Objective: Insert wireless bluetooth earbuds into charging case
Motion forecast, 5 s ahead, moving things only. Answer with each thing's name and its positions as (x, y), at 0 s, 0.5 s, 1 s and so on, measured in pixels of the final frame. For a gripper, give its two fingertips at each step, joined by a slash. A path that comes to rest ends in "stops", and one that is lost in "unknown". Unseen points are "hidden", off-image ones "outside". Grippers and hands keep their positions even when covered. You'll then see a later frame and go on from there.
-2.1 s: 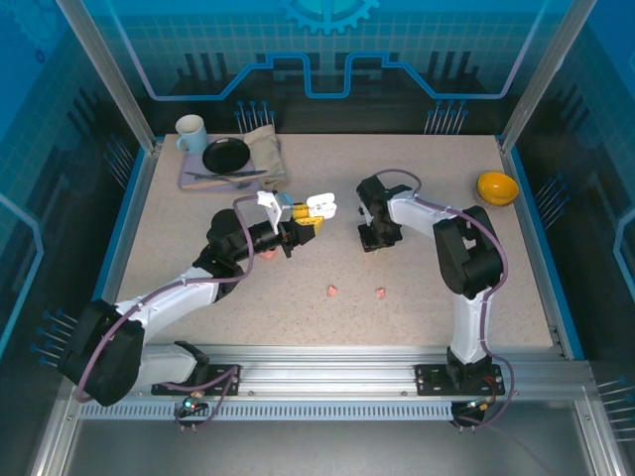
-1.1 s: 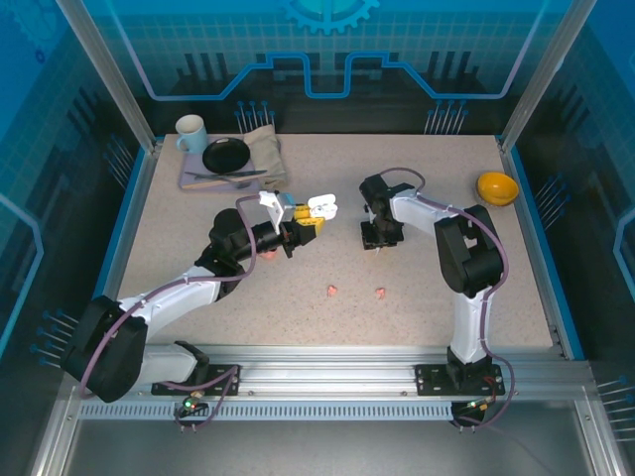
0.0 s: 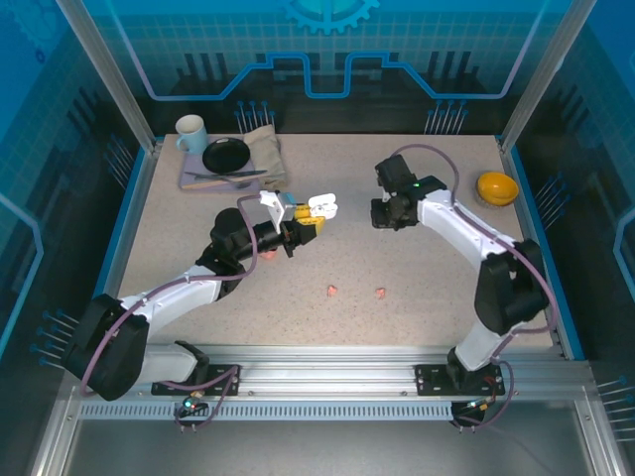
white charging case: (322, 207) (324, 201) (326, 197) (329, 196) (332, 197) stops
robot's left gripper: (319, 210)/(323, 215) (321, 203)/(324, 209) (324, 200)/(327, 206) (326, 197)/(329, 202) (329, 199)/(332, 205) stops
robot's right gripper: (383, 216)/(391, 217) (388, 173)/(398, 174) (357, 170)/(367, 168) (340, 177)/(349, 173) (342, 179)/(351, 174) (344, 180)/(352, 175) (346, 182)/(354, 178) (347, 183)/(354, 179) (343, 187)/(350, 182) stops

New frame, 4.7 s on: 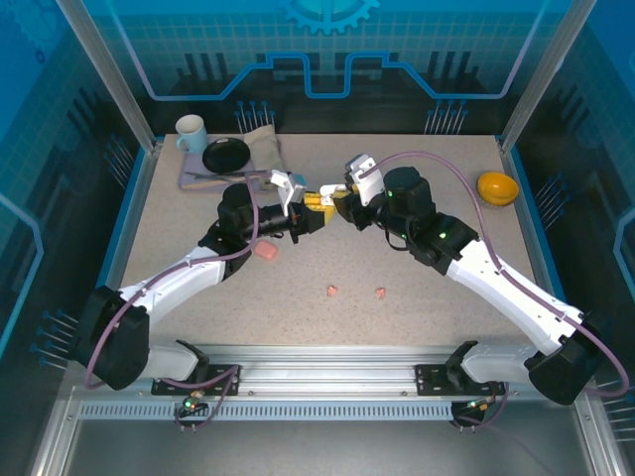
white charging case: (334, 198) (334, 197) (334, 195) (334, 194) (337, 198) (340, 202) (336, 195) (347, 196) (358, 202) (357, 209) (354, 209)
robot's left gripper: (331, 200)/(333, 205) (331, 198)/(334, 203) (331, 197)/(334, 203) (331, 196)/(334, 202) (334, 200)/(336, 206) (337, 203)/(339, 209) (331, 193)/(334, 199) (343, 192)/(346, 194) (356, 205)/(360, 203) (348, 212)/(361, 207) (325, 205)/(354, 199)
robot's right gripper: (340, 189)/(352, 181) (338, 186)/(353, 177) (356, 168)/(378, 161) (361, 156)/(381, 155) (343, 161)/(359, 163) (321, 173)/(333, 174) (330, 199)/(341, 198) (382, 203)/(399, 209) (393, 215)/(410, 223) (393, 215)/(411, 224) (383, 225)/(407, 235)

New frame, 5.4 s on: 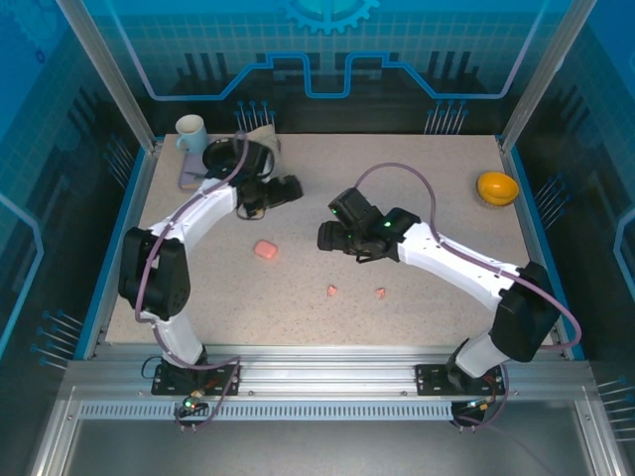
pink charging case: (265, 250) (265, 250) (265, 250) (284, 261) (291, 266) (291, 266) (291, 266) (290, 266) (290, 266) (298, 259) (321, 233)
robot's left gripper: (267, 204)/(297, 194) (244, 234)/(274, 222) (256, 237)/(284, 225) (280, 251)/(309, 240) (241, 223)/(272, 206) (202, 222)/(229, 199) (201, 229)/(226, 205) (202, 229)/(226, 205) (203, 228)/(227, 204) (207, 227)/(231, 204) (246, 231)/(266, 214)
robot's right gripper: (329, 233)/(358, 238) (329, 235)/(358, 241) (333, 240)/(362, 246) (343, 239)/(371, 247) (322, 240)/(351, 247) (283, 248)/(310, 254) (282, 256)/(307, 261) (281, 257)/(305, 262) (284, 257)/(303, 263) (291, 254)/(309, 259) (320, 216)/(337, 227)

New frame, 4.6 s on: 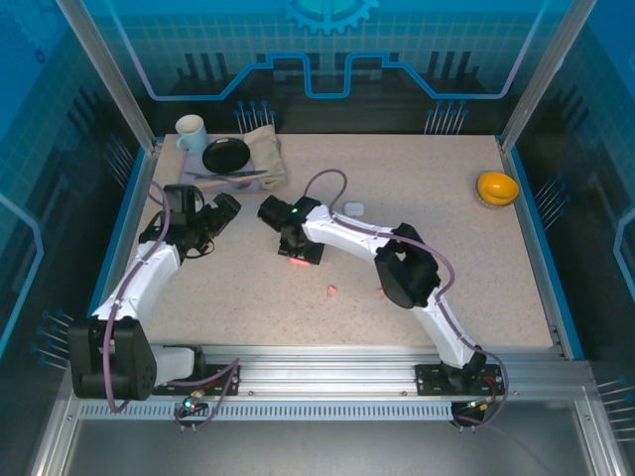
pink charging case: (301, 258) (326, 227) (323, 219) (322, 221) (322, 221) (323, 218) (325, 214) (328, 215) (327, 217) (328, 212) (329, 209)
robot's left gripper: (212, 229)/(235, 206) (260, 231)/(279, 218) (302, 231)/(315, 227) (313, 223)/(323, 220) (316, 220)/(323, 218) (319, 218)/(322, 217) (323, 209)/(326, 209) (327, 215)/(329, 215) (327, 218)/(329, 218) (326, 210)/(328, 210) (327, 211)/(329, 211)
robot's right gripper: (295, 246)/(313, 253) (324, 214)/(340, 225) (321, 206)/(335, 220) (317, 208)/(329, 223) (317, 206)/(328, 222) (317, 203)/(330, 221) (359, 175)/(377, 193) (343, 200)/(359, 203) (332, 208)/(347, 210) (349, 211)/(363, 215) (353, 204)/(359, 206)

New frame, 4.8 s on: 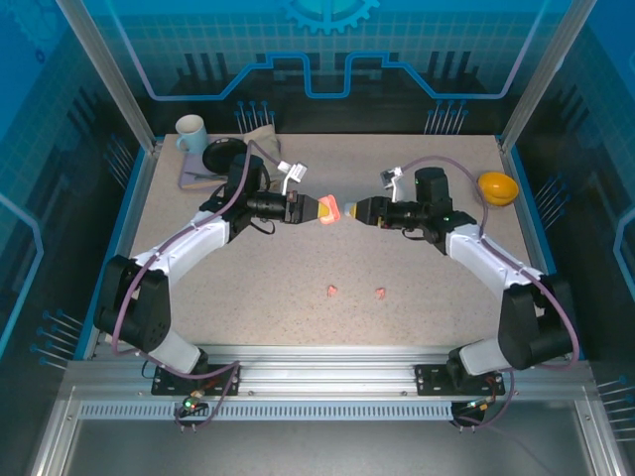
pink charging case: (328, 209) (329, 209) (330, 209) (330, 208) (335, 207) (340, 206) (334, 224) (331, 228) (330, 228) (331, 226) (330, 222)
robot's left gripper: (327, 210)/(328, 210) (329, 211)/(331, 211) (330, 210)/(332, 210) (330, 208)/(332, 208) (328, 202)/(335, 205) (316, 196)/(324, 201) (318, 217)/(324, 217) (323, 228)/(327, 227) (328, 238)/(331, 237) (329, 237)/(330, 237) (330, 233)/(332, 233)
robot's right gripper: (353, 206)/(363, 209) (344, 209)/(350, 210) (340, 208)/(345, 209) (339, 208)/(339, 208) (342, 197)/(342, 197) (354, 203)/(354, 203) (347, 216)/(347, 216) (343, 221)/(343, 221) (342, 221)/(342, 220) (342, 220)/(342, 220) (347, 211)/(358, 203)

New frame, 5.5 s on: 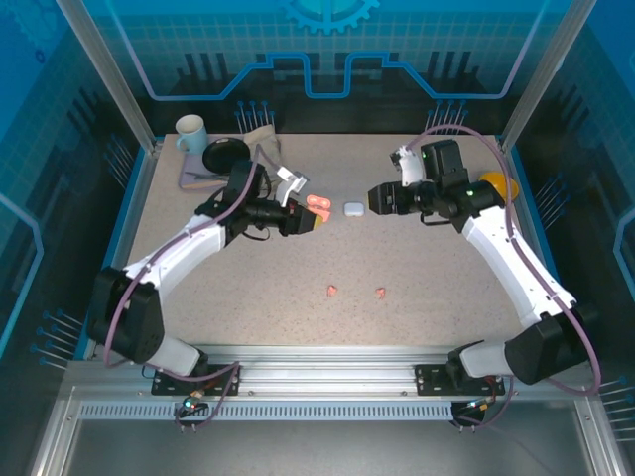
pink charging case: (317, 209) (308, 217) (293, 214) (287, 209) (283, 207) stops
robot's left gripper: (319, 216)/(322, 219) (310, 220)/(315, 225) (297, 214)/(302, 220) (290, 208)/(296, 214) (286, 207)/(292, 212) stops
robot's right gripper: (373, 195)/(392, 194) (368, 234)/(388, 240) (348, 263)/(369, 268) (335, 278)/(353, 286) (326, 278)/(342, 286) (327, 280)/(340, 288) (330, 282)/(341, 289) stops

